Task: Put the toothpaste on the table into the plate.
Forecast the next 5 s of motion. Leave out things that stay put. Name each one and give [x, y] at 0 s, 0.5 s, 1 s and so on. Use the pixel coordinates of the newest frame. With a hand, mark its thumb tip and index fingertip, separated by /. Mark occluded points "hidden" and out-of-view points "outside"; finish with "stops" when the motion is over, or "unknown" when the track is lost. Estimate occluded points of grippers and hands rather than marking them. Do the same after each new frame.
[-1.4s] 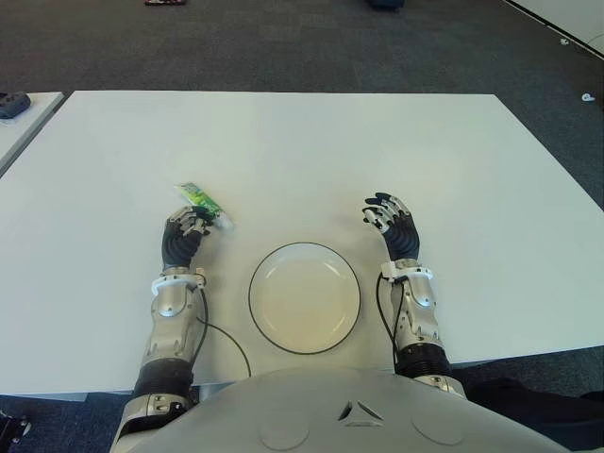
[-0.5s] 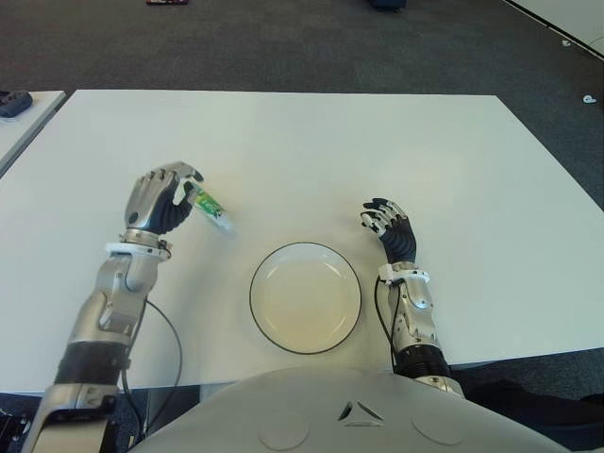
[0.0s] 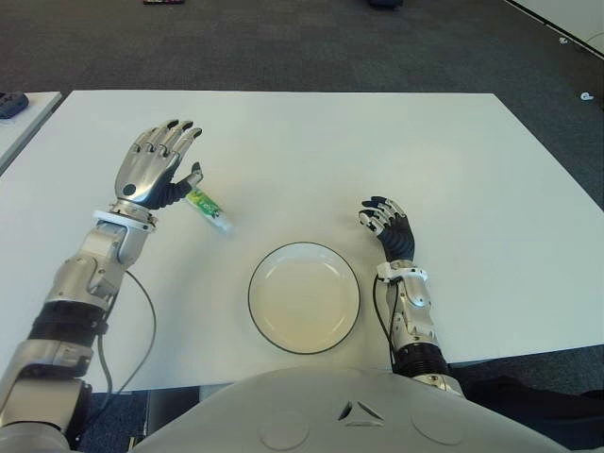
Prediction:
left robot hand: [196, 163]/[200, 130] [197, 186]/[209, 152] [199, 208]/[218, 173] [199, 225]/[223, 195] [201, 232]/[226, 212] [204, 231]/[230, 216] [206, 229]/[230, 213] [207, 225]/[230, 210] [208, 223]/[229, 210] [212, 218]/[227, 206] [211, 216]/[224, 205]

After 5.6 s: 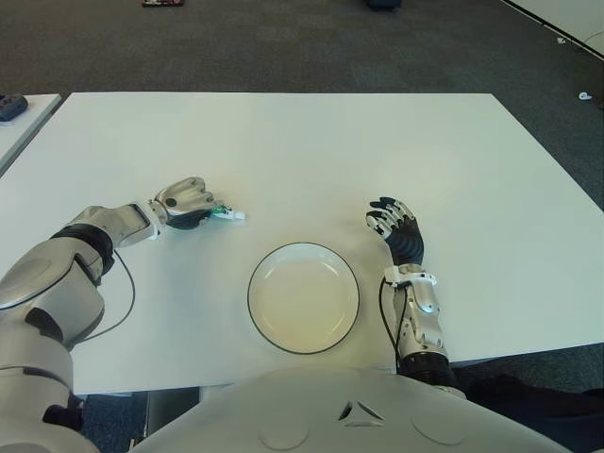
green toothpaste tube: [210, 211] [209, 208] [214, 202] [227, 192] [246, 180] [261, 185] [284, 215] [291, 256] [285, 281] [287, 287] [291, 284]
left robot hand: [210, 215]/[223, 204] [213, 209]/[220, 198] [219, 201]/[221, 188] [231, 190]/[227, 176] [251, 179]/[243, 164] [266, 184]/[259, 164] [288, 220]/[293, 196] [292, 266]/[310, 249] [280, 289]/[302, 277] [281, 294]/[301, 283] [284, 292]/[307, 275]

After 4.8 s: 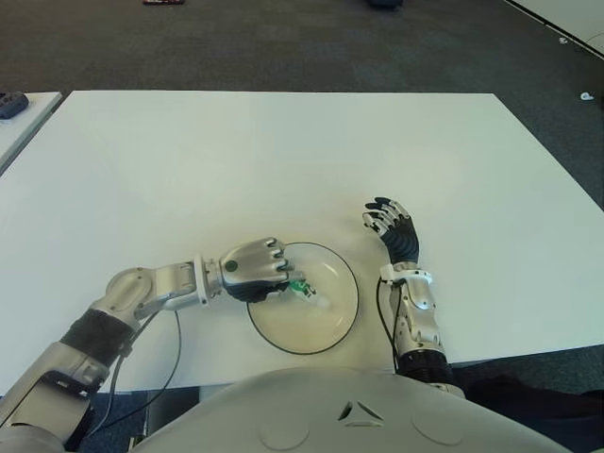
left robot hand: [284, 292]/[305, 279] [283, 292]/[310, 270] [282, 292]/[315, 260] [280, 293]/[320, 250] [290, 248]/[303, 186] [254, 201]/[252, 174] [228, 177]/[219, 170] [215, 187]/[213, 177] [210, 197]/[214, 186] [213, 201]/[219, 192] [213, 202]/[220, 193]

